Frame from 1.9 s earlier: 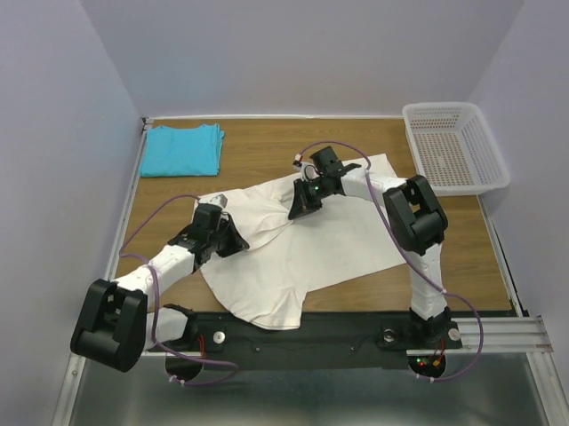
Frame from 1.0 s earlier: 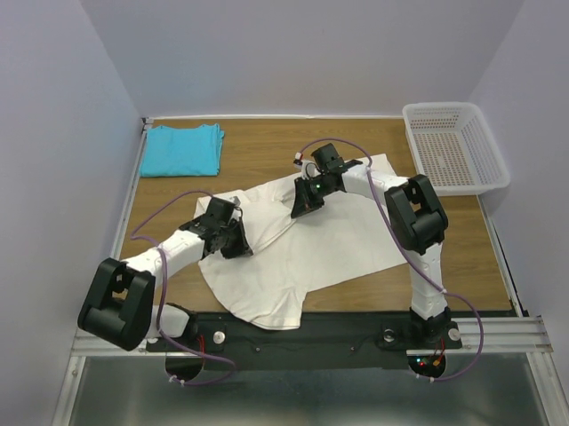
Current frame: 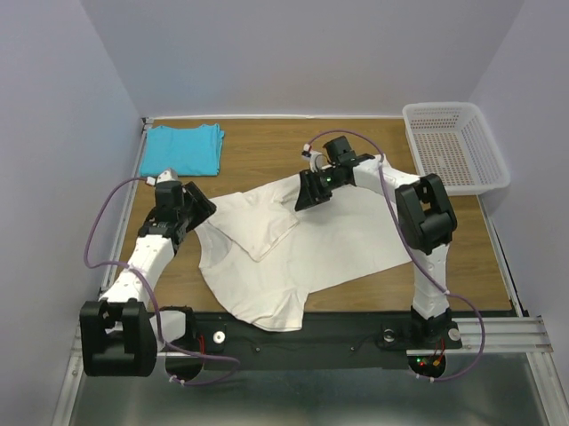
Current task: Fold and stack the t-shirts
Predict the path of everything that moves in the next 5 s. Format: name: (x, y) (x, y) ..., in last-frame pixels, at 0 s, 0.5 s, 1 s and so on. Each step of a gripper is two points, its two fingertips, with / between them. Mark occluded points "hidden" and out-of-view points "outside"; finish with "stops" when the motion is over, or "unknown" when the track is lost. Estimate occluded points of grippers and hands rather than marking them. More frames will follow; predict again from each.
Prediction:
robot's left gripper: (200, 216)/(215, 206) (200, 208)/(210, 199) (200, 203)/(209, 197) (203, 203)/(208, 200) (205, 203)/(207, 201) (205, 202)/(207, 201) (203, 199)/(203, 199) (199, 201)/(205, 197) (199, 205)/(206, 201) (201, 203)/(201, 203) (196, 196)/(196, 196)
robot's right gripper: (296, 209)/(303, 207) (339, 172)/(345, 170) (368, 170)/(376, 169) (379, 178)/(388, 172) (386, 181)/(394, 175) (387, 179)/(392, 175) (391, 174)/(391, 174) stops

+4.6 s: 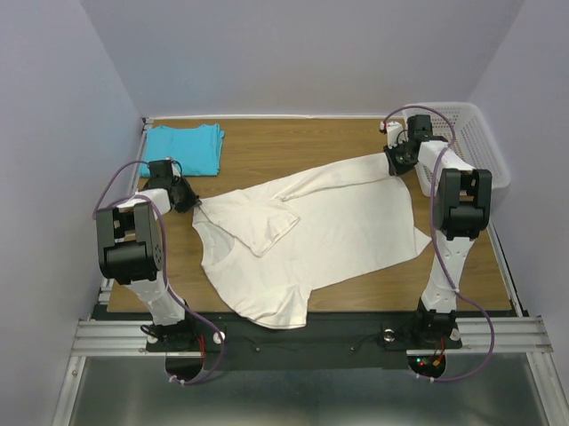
robot's left gripper: (199, 202)/(199, 202) (196, 197)/(196, 197) (187, 190)/(194, 185) (160, 171)/(181, 160) (159, 181)/(179, 168) (196, 237)/(208, 221) (190, 267)/(204, 250) (183, 200)/(200, 189) (190, 195)/(201, 189) (193, 198)/(199, 195) (196, 194)/(196, 194)
robot's right gripper: (393, 173)/(393, 173) (395, 172)/(395, 172) (392, 171)/(397, 168) (386, 161)/(396, 155) (374, 156)/(384, 149) (372, 220)/(374, 205) (376, 243)/(379, 230) (373, 227)/(379, 216) (370, 215)/(377, 205) stops

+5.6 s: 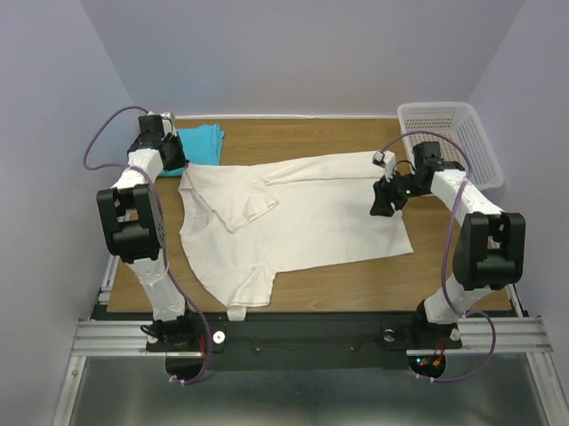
robot's left gripper: (186, 165)/(186, 165) (156, 158)/(176, 152) (180, 208)/(195, 194) (208, 252)/(223, 236) (179, 222)/(200, 205) (144, 221)/(168, 200) (135, 224)/(161, 204) (154, 225)/(180, 210) (194, 229)/(219, 223) (210, 243)/(229, 235) (222, 247)/(235, 242)
robot's right gripper: (370, 213)/(378, 204) (373, 214)/(380, 202) (384, 231)/(385, 214) (381, 257)/(379, 241) (289, 290)/(277, 274) (244, 314)/(233, 297) (235, 307)/(230, 298) (232, 280)/(232, 280) (245, 254)/(245, 254) (243, 246)/(243, 246) (241, 241)/(241, 241)

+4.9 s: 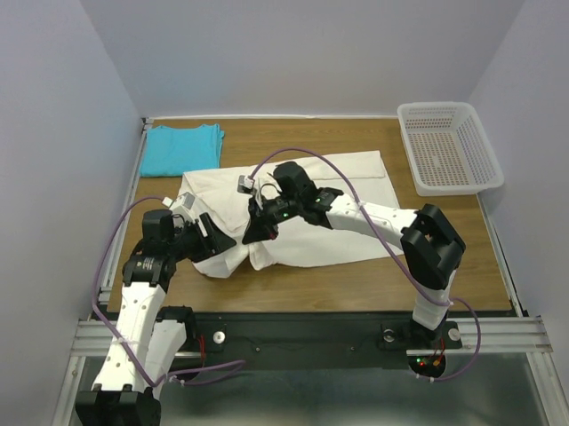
white t-shirt: (293, 214) (293, 213) (293, 213) (293, 214) (293, 213) (293, 212) (293, 212) (293, 211) (291, 209) (289, 201) (289, 200)
robot's left gripper: (220, 247)/(235, 242) (228, 245)/(233, 242) (229, 242)/(230, 242) (226, 238)/(226, 238) (221, 233)/(221, 233) (221, 234)/(221, 234) (221, 235)/(221, 235) (220, 235)/(220, 235) (217, 225)/(217, 225) (214, 203)/(214, 203) (206, 190)/(206, 190)
robot's right gripper: (242, 241)/(242, 241) (241, 237)/(241, 237) (242, 239)/(242, 239) (253, 235)/(255, 222) (380, 247)/(385, 230) (409, 267)/(411, 251) (405, 258)/(407, 246) (408, 248)/(408, 248) (405, 230)/(405, 230) (402, 213)/(402, 213) (396, 201)/(396, 201)

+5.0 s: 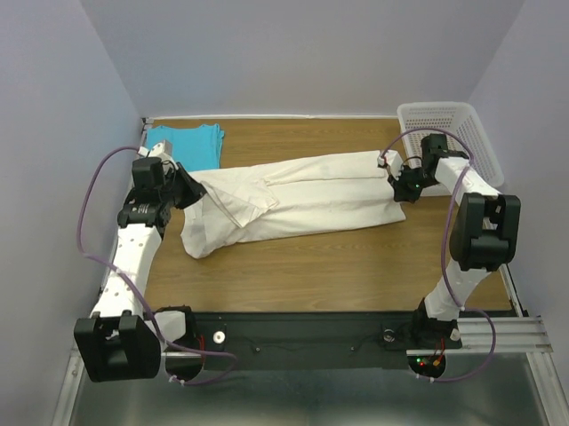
robot's left gripper: (206, 189)/(206, 189) (208, 184)/(208, 184) (209, 183)/(209, 183) (210, 182)/(210, 182) (212, 181)/(212, 181) (213, 181)/(213, 181) (213, 180)/(213, 180) (214, 178)/(214, 178) (216, 177)/(216, 177) (217, 175)/(217, 175) (218, 171)/(218, 171)
robot's right gripper: (396, 200)/(396, 200) (394, 200)/(394, 200) (393, 200)/(393, 200) (394, 197)/(394, 197) (394, 197)/(394, 197) (394, 196)/(394, 195) (385, 191)/(389, 187) (371, 187)/(375, 183) (302, 213)/(303, 202) (250, 212)/(252, 196) (242, 219)/(243, 203)

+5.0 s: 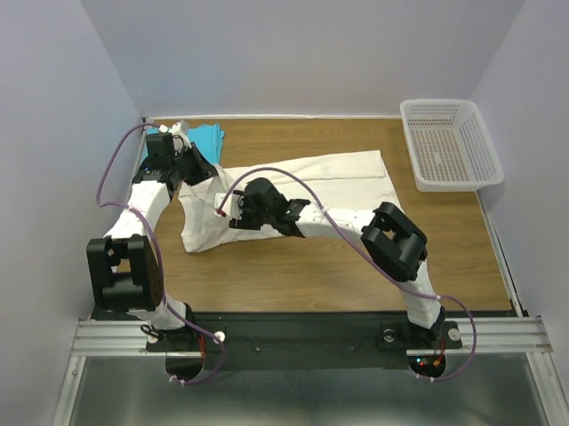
robot's left gripper: (218, 171)/(218, 171) (218, 172)/(218, 172) (219, 172)/(219, 172) (219, 173)/(219, 173) (218, 167)/(218, 167) (221, 165)/(221, 165) (222, 165)/(222, 165) (224, 162)/(224, 162) stops
robot's right gripper: (242, 219)/(243, 203) (242, 217)/(244, 203) (244, 221)/(246, 211) (247, 210)/(247, 210) (248, 198)/(248, 198) (259, 190)/(259, 190) (259, 196)/(259, 196) (268, 188)/(268, 188) (269, 181)/(269, 181) (276, 178)/(276, 178) (278, 178)/(278, 178)

